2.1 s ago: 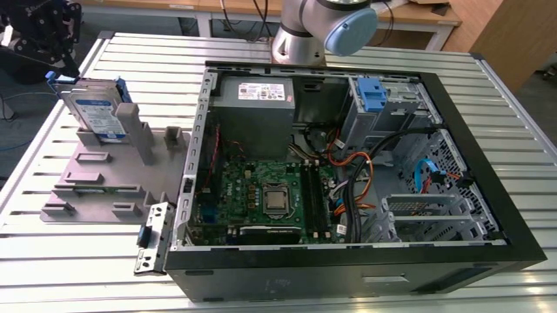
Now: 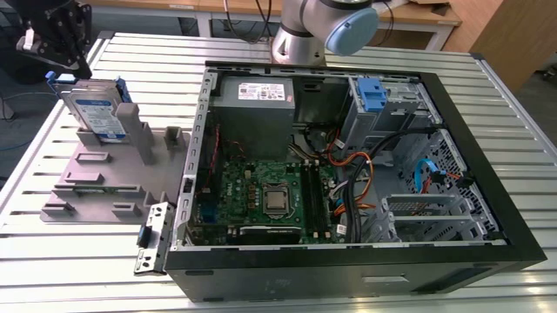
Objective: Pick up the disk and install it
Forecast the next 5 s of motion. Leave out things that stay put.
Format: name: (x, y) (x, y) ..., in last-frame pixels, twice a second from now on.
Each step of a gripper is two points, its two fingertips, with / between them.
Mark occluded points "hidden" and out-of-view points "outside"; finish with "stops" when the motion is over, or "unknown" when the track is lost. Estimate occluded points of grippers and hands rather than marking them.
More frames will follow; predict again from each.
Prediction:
gripper: (80, 78)/(80, 78) (81, 79)/(80, 79) (80, 79)/(80, 79) (79, 79)/(78, 79) (78, 78)/(78, 79) (78, 78)/(78, 79) (78, 78)/(77, 79) (80, 76)/(75, 82) (82, 72)/(72, 85) stops

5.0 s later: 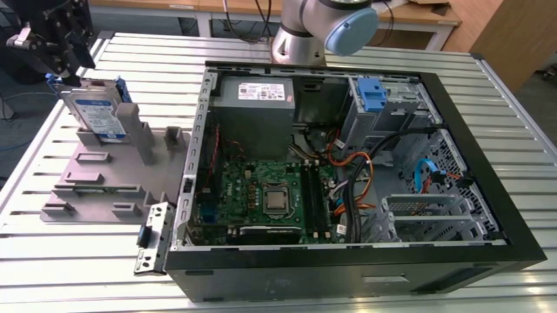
gripper: (84, 69)/(70, 87) (84, 69)/(70, 87) (84, 69)/(70, 87) (84, 67)/(68, 88) (85, 66)/(67, 88) (85, 66)/(67, 88) (85, 67)/(67, 89) (86, 68)/(69, 91) (87, 71)/(71, 93) (88, 73)/(73, 96) (88, 75)/(74, 98)

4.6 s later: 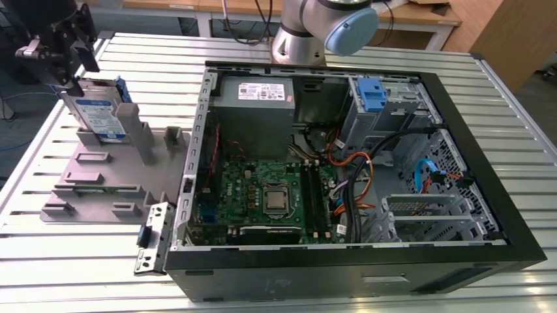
gripper: (88, 74)/(74, 96) (88, 75)/(74, 98) (88, 75)/(75, 98) (88, 76)/(75, 99) (89, 77)/(76, 100) (89, 78)/(76, 100) (89, 79)/(77, 102) (88, 81)/(79, 104) (88, 83)/(81, 105) stops

